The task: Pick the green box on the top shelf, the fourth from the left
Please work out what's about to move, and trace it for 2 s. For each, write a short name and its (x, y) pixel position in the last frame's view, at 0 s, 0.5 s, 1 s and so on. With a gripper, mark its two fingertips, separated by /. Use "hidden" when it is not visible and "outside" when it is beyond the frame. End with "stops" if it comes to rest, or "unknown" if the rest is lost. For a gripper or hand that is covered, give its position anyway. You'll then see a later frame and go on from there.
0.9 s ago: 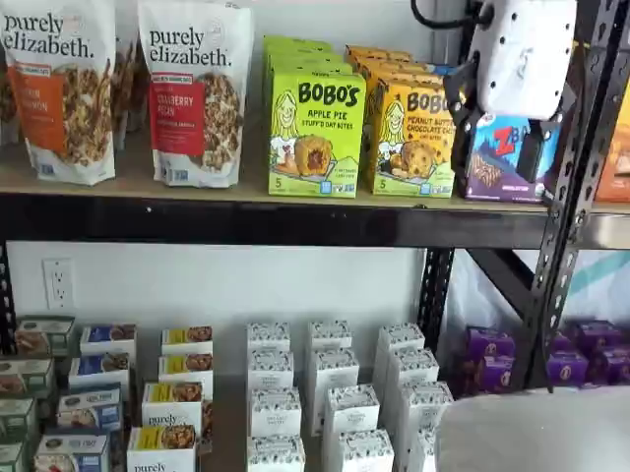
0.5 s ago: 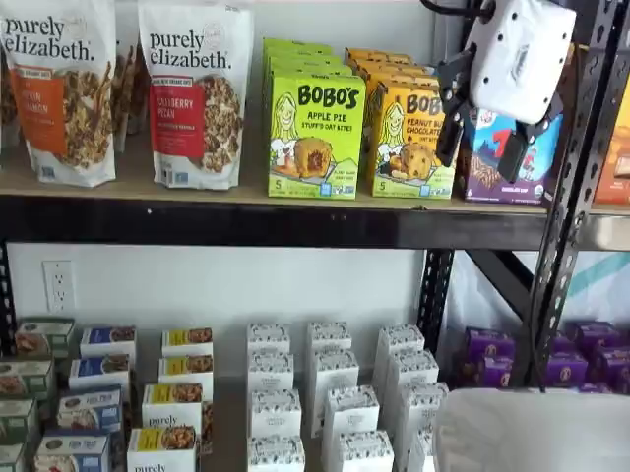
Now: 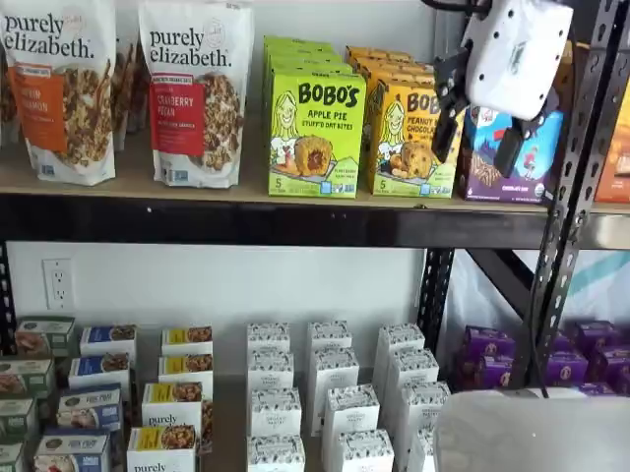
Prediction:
white robot gripper with black fingers: (440, 161)/(503, 177) (423, 151)/(486, 165) (401, 131)/(463, 144) (376, 118)/(439, 130) (352, 104)/(414, 116)

